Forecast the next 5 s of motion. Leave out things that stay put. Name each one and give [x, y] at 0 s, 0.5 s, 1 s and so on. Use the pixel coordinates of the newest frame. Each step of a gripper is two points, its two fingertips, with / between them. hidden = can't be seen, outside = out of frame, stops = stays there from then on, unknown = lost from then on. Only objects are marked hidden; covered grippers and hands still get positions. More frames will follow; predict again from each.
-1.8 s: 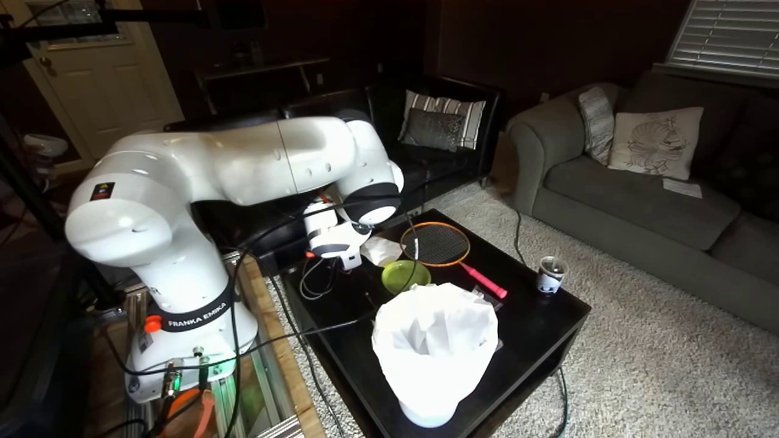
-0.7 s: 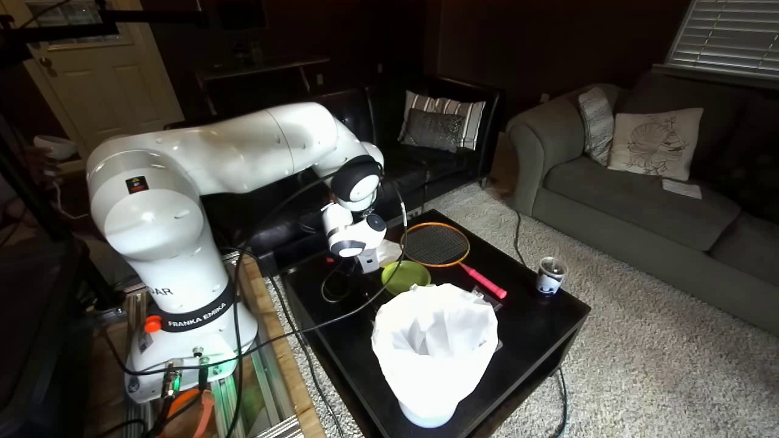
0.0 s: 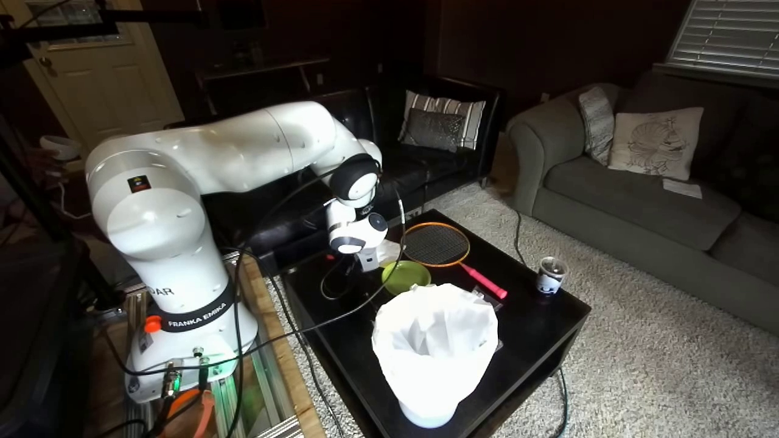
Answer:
gripper: [345, 276]/[348, 270] [344, 276]/[347, 270] [349, 275]/[351, 268] [356, 275]/[356, 267] [361, 267]/[360, 260] [355, 262]/[353, 255] [349, 269]/[348, 262] [350, 282]/[349, 275] [349, 291]/[349, 276] [347, 287]/[349, 268] [350, 293]/[352, 274]

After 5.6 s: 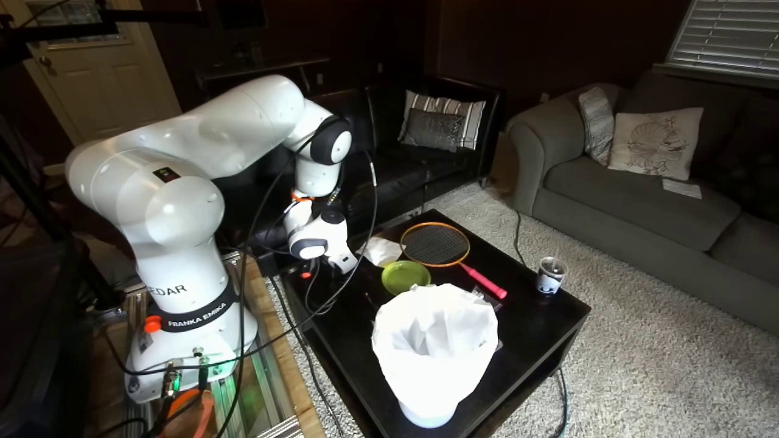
gripper: [335, 296]/[336, 277] [334, 297]/[334, 278] [337, 293]/[336, 276] [337, 290]/[336, 274] [337, 286]/[336, 278] [337, 285]/[337, 285] [337, 284]/[337, 284] [343, 266]/[343, 265] [342, 280]/[343, 271] [336, 286]/[335, 270] [337, 285]/[335, 278]

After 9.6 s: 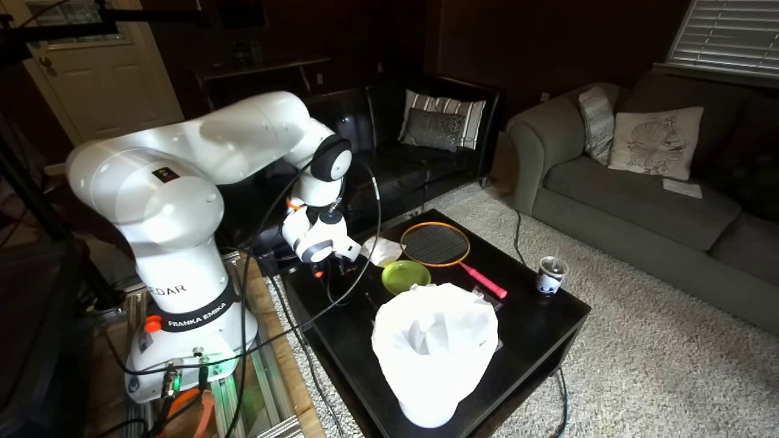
small yellow and black tool: hidden hidden hidden hidden hidden hidden hidden hidden [296, 274] [307, 279] [318, 281]
gripper: [341, 275]/[339, 269] [344, 263]/[343, 257] [337, 262]/[338, 255] [319, 262]/[322, 256] [305, 264]/[310, 259] [303, 265]/[309, 261] [303, 267]/[308, 263] [303, 267]/[309, 264] [296, 268]/[301, 266] [302, 271]/[307, 267] [317, 275]/[322, 271]

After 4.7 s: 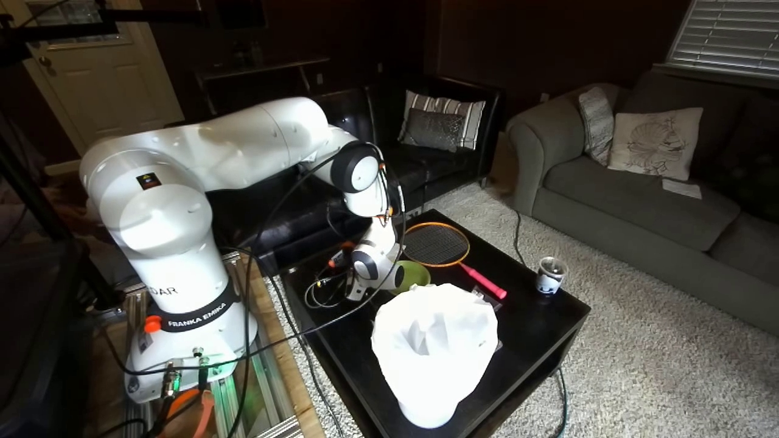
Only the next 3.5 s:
gripper: [313, 274]/[318, 270] [319, 274]/[324, 270] [319, 276]/[329, 270] [321, 280]/[337, 268] [324, 278]/[336, 262] [333, 272]/[340, 254] [324, 259]/[325, 239] [305, 241]/[301, 222]

